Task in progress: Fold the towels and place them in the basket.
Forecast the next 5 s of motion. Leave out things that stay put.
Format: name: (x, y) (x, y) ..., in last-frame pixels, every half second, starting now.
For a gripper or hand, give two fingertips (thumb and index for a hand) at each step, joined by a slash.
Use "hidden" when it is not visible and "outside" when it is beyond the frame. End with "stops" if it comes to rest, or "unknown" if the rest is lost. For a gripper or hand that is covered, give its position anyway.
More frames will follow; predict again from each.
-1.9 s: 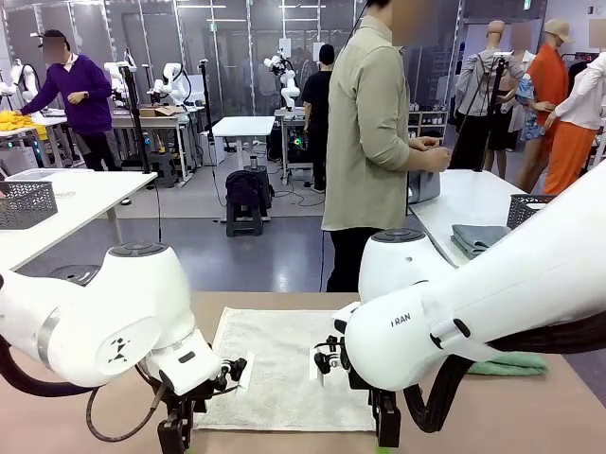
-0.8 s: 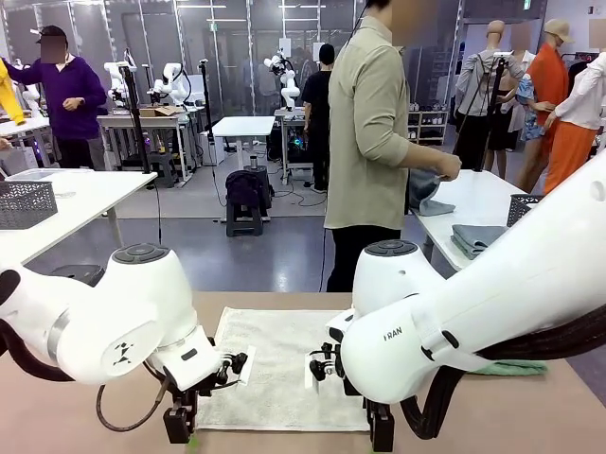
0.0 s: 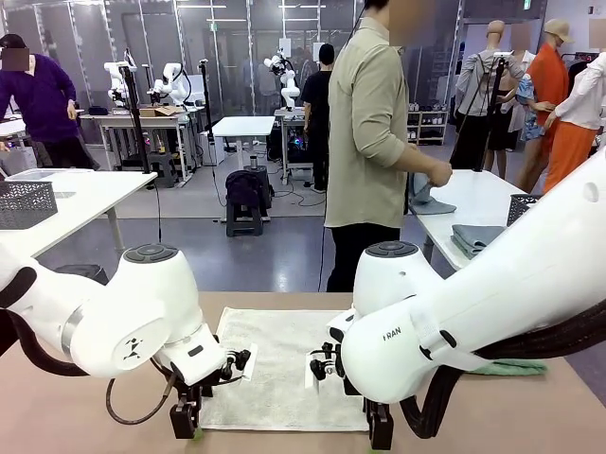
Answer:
white towel: (289, 369) (289, 370) (289, 371) (288, 372) (286, 370) (282, 360) (282, 352) (281, 345) stops
hand on the left: (449, 169)/(446, 181) (495, 140)/(498, 148) (498, 154)/(501, 162) (467, 190)/(466, 201) (437, 205)/(433, 217) (440, 193)/(442, 204) (452, 182)/(456, 192) outside outside outside outside
hand on the right: (416, 147)/(419, 152) (453, 126)/(458, 131) outside outside outside (417, 164)/(421, 170) outside outside outside outside outside
robot's left gripper: (199, 437)/(209, 405) (205, 419)/(207, 409) (207, 415)/(208, 412) (206, 415)/(207, 412) (204, 406)/(205, 403) (200, 378)/(201, 375) (210, 347)/(211, 344) (214, 314)/(214, 312) (218, 314)/(219, 312) stops
robot's right gripper: (369, 416)/outside (368, 427)/(370, 445) (366, 432)/(366, 433) (365, 433)/(366, 434) (362, 422)/(362, 423) (362, 387)/(362, 388) (349, 344)/(349, 345) (346, 310)/(346, 311) (342, 307)/(342, 308) stops

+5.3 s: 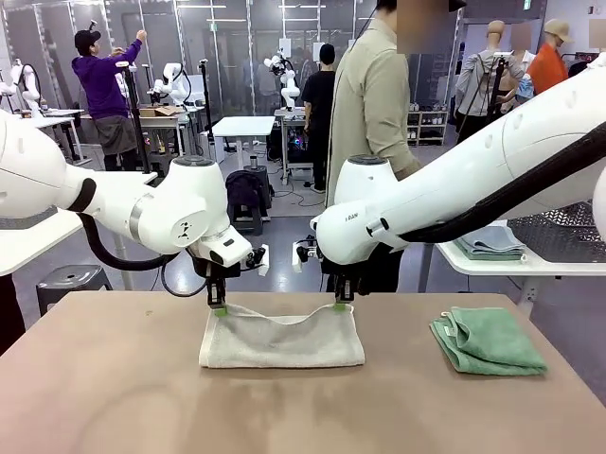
robot's left gripper: (221, 314)/(222, 312) (222, 312)/(222, 310) (222, 314)/(224, 305) (222, 308)/(225, 285) (217, 298)/(221, 277) (174, 279)/(179, 260) (156, 288)/(163, 271) (146, 284)/(155, 268) (161, 282)/(168, 265) stops
robot's right gripper: (339, 307)/(339, 308) (340, 308)/(340, 309) (341, 303)/(340, 312) (338, 288)/(337, 309) (335, 272)/(329, 290) (378, 253)/(354, 261) (393, 305)/(365, 300) (393, 308)/(365, 301) (393, 308)/(365, 301) (391, 310)/(363, 303) (377, 329)/(351, 324)

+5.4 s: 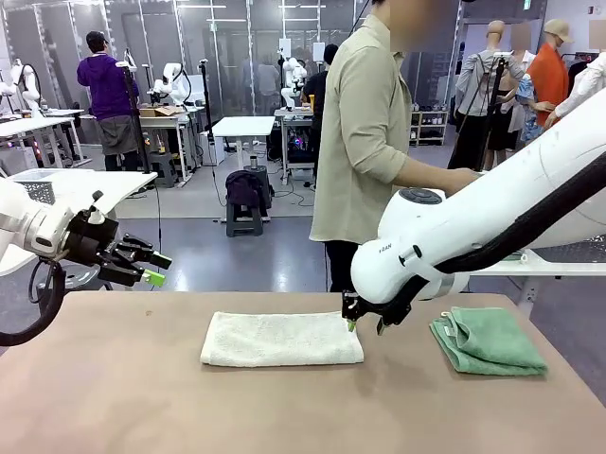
white towel: (282, 339) (282, 339) (282, 339) (282, 339) (283, 339) (288, 339) (303, 339) (302, 339) (286, 339) (277, 340) (276, 340)
hand on the left: (476, 175)/(482, 184) outside outside outside outside outside outside (427, 239)/(424, 252) (470, 241)/(467, 255) outside outside
robot's right gripper: (377, 332)/(351, 327) (364, 332)/(338, 328) (363, 334)/(337, 329) (353, 338)/(345, 337) (350, 338)/(348, 338) (352, 338)/(351, 337) (371, 321)/(369, 320) (353, 299)/(351, 299) (297, 295)/(295, 295) (262, 311)/(260, 311) (260, 324)/(252, 323)

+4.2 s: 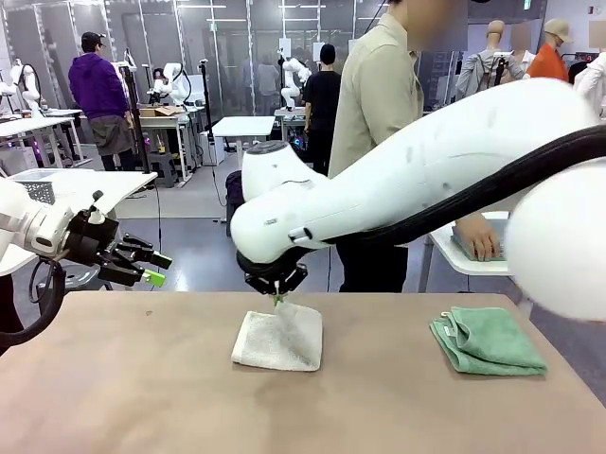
hand on the left: (498, 242)/(496, 257) outside outside outside outside outside outside outside (438, 223)/(433, 236) outside outside
robot's right gripper: (280, 302)/(278, 302) (257, 314)/(255, 314) (260, 330)/(243, 328) (262, 309)/(233, 303) (319, 281)/(283, 276) (342, 289)/(305, 284) (340, 286)/(304, 281) (340, 286)/(304, 281) (338, 289)/(301, 283) (325, 324)/(291, 315) (324, 343)/(292, 335)

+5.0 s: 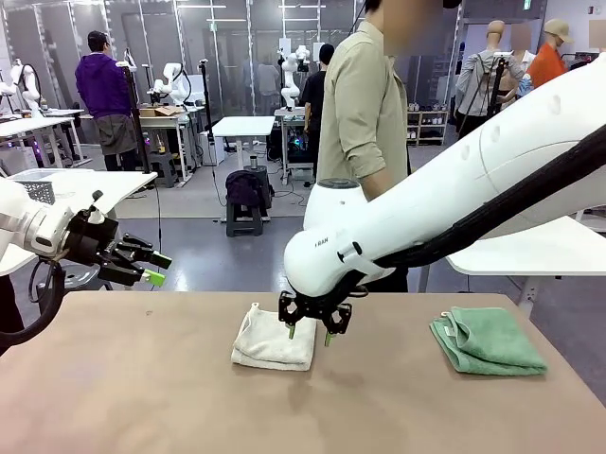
white towel: (276, 340) (276, 340) (276, 340) (276, 340) (276, 340) (276, 340) (278, 339) (312, 330) (397, 313) (445, 313) (464, 320)
hand on the left: outside outside outside outside outside (289, 271)/(282, 281) (266, 272)/(263, 282) (264, 273)/(260, 283) (285, 276)/(282, 286) (304, 276)/(301, 287) (317, 274)/(314, 285)
hand on the right: outside (428, 178)/(439, 170) (431, 179)/(443, 171) (431, 178)/(443, 170) (425, 176)/(436, 168) (423, 178)/(435, 171) (426, 184)/(440, 177) outside (392, 253)/(395, 260) (397, 257)/(399, 265) (405, 264)/(406, 273)
robot's right gripper: (324, 343)/(292, 335) (331, 341)/(300, 333) (325, 341)/(299, 334) (313, 342)/(301, 338) (306, 339)/(302, 338) (306, 339)/(304, 338) (306, 339)/(304, 338) (333, 311)/(331, 311) (416, 277)/(414, 277) (470, 284)/(468, 285) (500, 302)/(499, 302)

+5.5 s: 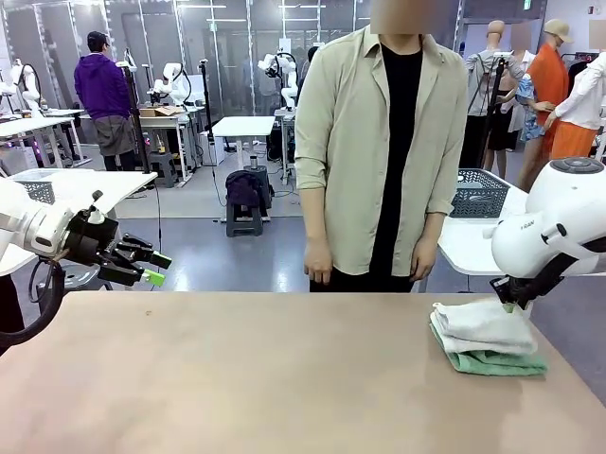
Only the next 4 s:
white towel: (483, 327) (482, 332) (482, 332) (482, 332) (482, 332) (482, 332) (482, 332) (475, 327) (470, 323)
hand on the left: (330, 272)/(327, 284) (326, 271)/(322, 282) (303, 271)/(298, 283) (300, 272)/(296, 283) (298, 272)/(294, 284) (301, 272)/(297, 283) (320, 268)/(315, 281) (317, 261)/(312, 273) (312, 256)/(306, 268)
hand on the right: (413, 271)/(413, 281) (409, 274)/(408, 283) (403, 272)/(402, 282) (400, 273)/(400, 283) (397, 274)/(397, 283) (398, 276)/(398, 286) (430, 270)/(434, 282) (462, 292)/(482, 301) (480, 310)/(511, 317)
robot's right gripper: (523, 307)/(504, 310) (519, 287)/(497, 289) (519, 237)/(494, 237) (521, 218)/(488, 212) stops

